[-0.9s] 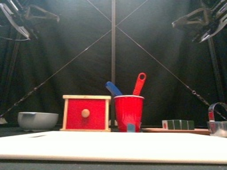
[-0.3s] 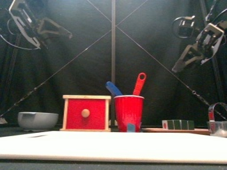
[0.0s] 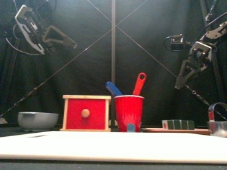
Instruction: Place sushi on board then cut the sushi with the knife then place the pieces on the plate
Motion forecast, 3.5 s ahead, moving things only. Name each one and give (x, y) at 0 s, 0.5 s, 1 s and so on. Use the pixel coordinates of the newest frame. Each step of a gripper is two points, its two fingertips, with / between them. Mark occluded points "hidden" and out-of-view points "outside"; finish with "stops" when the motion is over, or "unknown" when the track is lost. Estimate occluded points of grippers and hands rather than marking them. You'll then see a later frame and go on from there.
green toy sushi roll: (178, 125) (178, 125) (178, 125) (178, 125) (178, 124) (178, 116) (178, 99) (178, 89)
left gripper: (76, 45)/(74, 48) (77, 47)/(75, 49) (77, 47)/(75, 49) (76, 49)/(74, 51) (75, 51)/(74, 53) stops
right gripper: (176, 88)/(178, 89) (178, 93)/(177, 93) (179, 108)/(173, 107) (181, 121)/(176, 120) (181, 128)/(177, 126) (179, 119)/(177, 118) (176, 100)/(178, 99) (175, 89)/(178, 88)

